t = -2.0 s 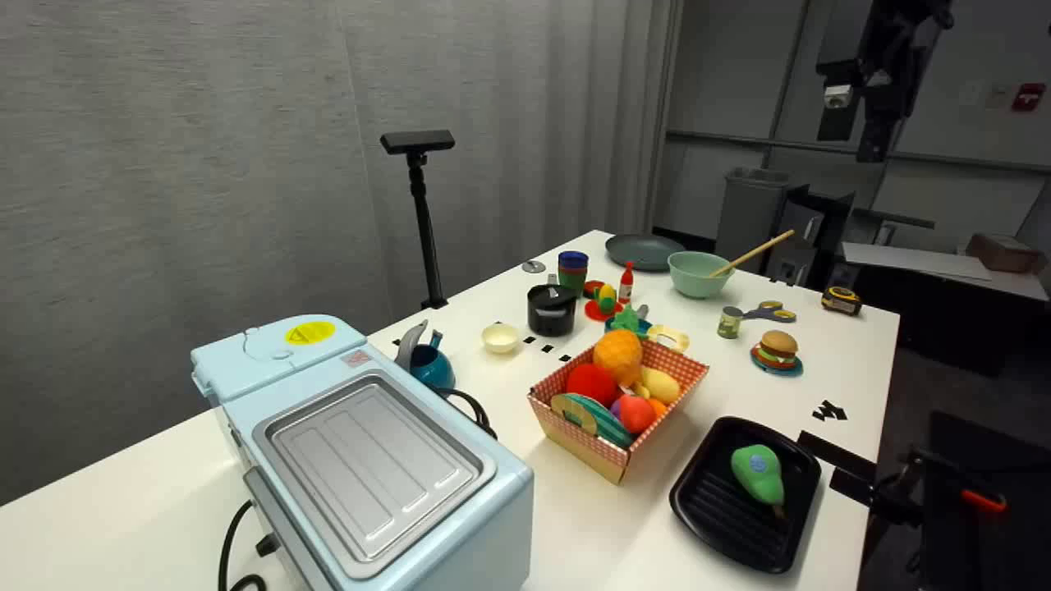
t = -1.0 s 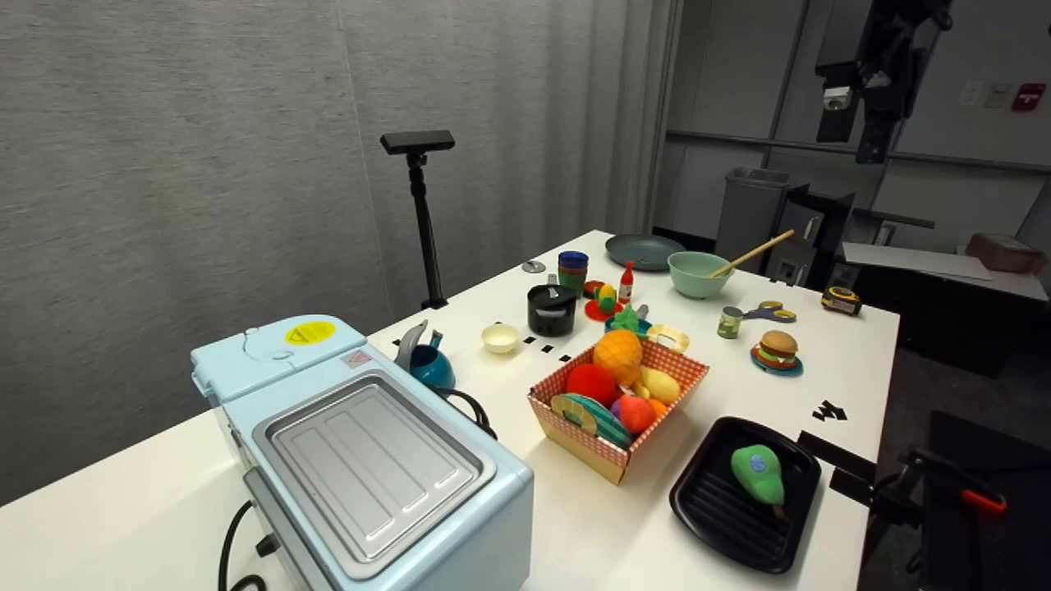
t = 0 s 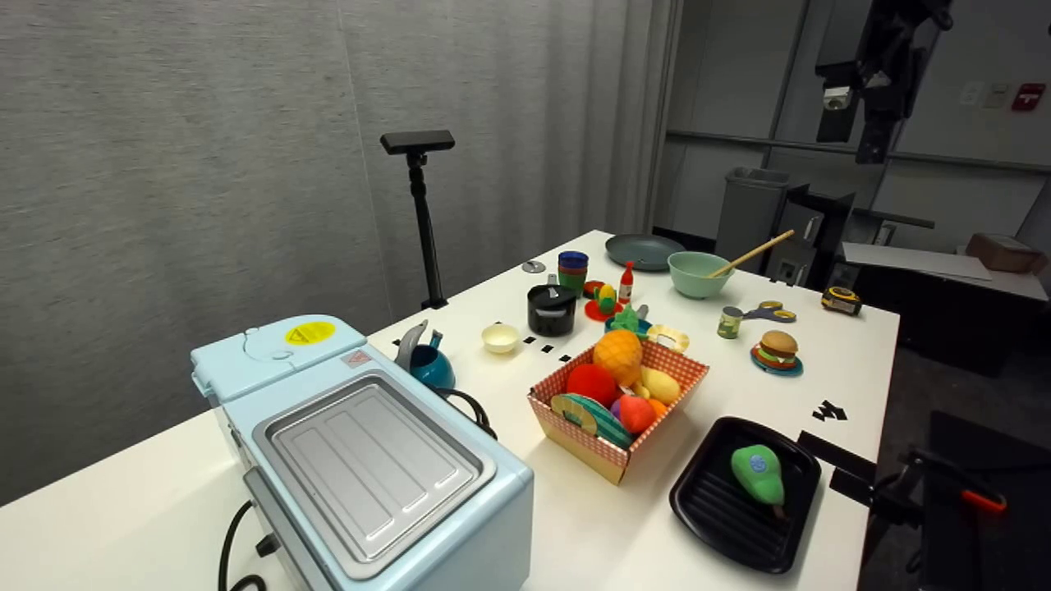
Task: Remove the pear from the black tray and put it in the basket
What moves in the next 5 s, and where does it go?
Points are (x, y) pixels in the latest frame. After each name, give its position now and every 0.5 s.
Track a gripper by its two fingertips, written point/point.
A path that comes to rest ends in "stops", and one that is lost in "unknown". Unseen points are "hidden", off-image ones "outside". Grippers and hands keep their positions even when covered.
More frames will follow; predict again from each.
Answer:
gripper: (868, 161)/(833, 143) (868, 161)/(833, 144) (850, 179)/(815, 164) (812, 221)/(776, 218) (779, 258)/(744, 264) (776, 269)/(740, 278) (793, 321)/(755, 331) (801, 370)/(765, 385) (801, 375)/(766, 391) (782, 399)/(746, 416) (782, 432)/(745, 450)

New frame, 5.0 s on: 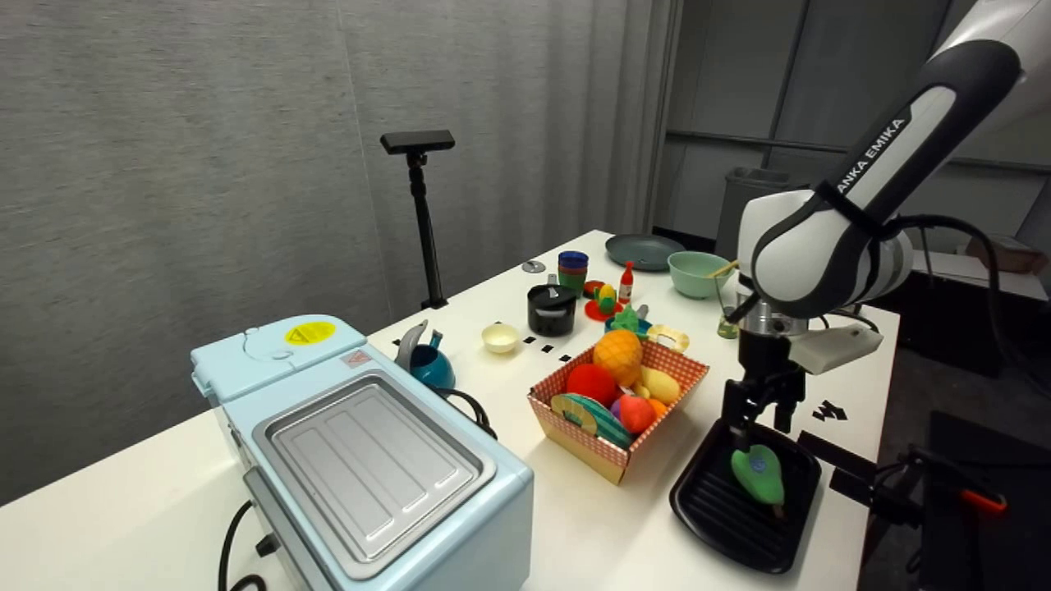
green plush pear: (759, 476) (759, 476) (755, 472) (744, 452) (730, 426) (716, 400) (696, 366) (676, 336) (670, 355) (664, 373) (660, 384)
gripper: (782, 432)/(745, 450) (783, 452)/(747, 471) (764, 463)/(740, 475) (763, 463)/(756, 466) (763, 441)/(757, 445) (712, 392)/(707, 396) (671, 346)/(666, 349) (673, 331)/(668, 333) (682, 350)/(668, 356) (697, 347)/(661, 361) (699, 352)/(661, 369)

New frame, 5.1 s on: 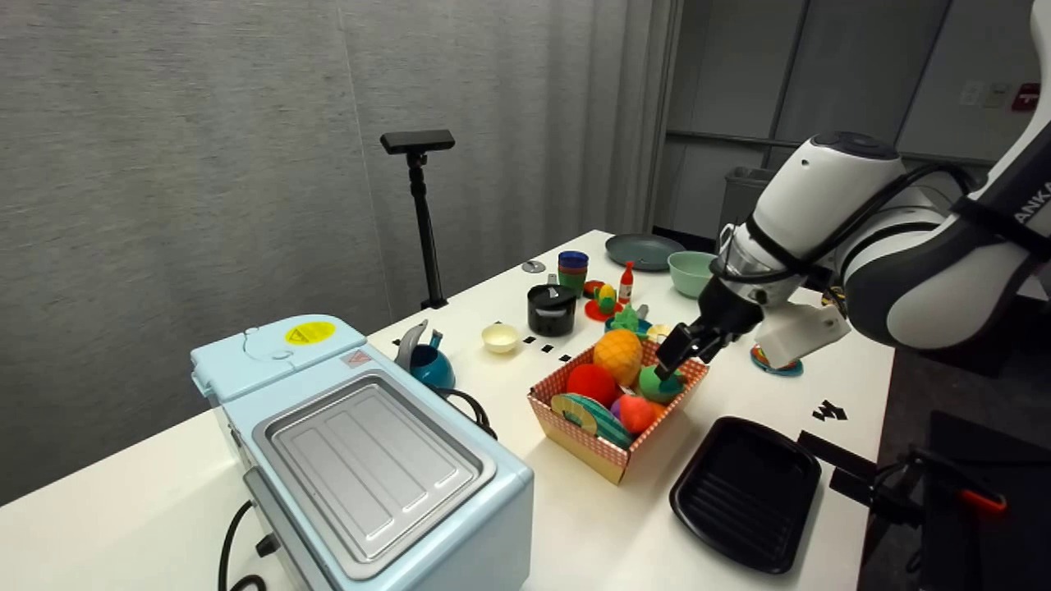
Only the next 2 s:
gripper: (700, 361)/(662, 377) (714, 374)/(678, 397) (702, 362)/(670, 387) (686, 346)/(657, 371) (681, 344)/(652, 368)

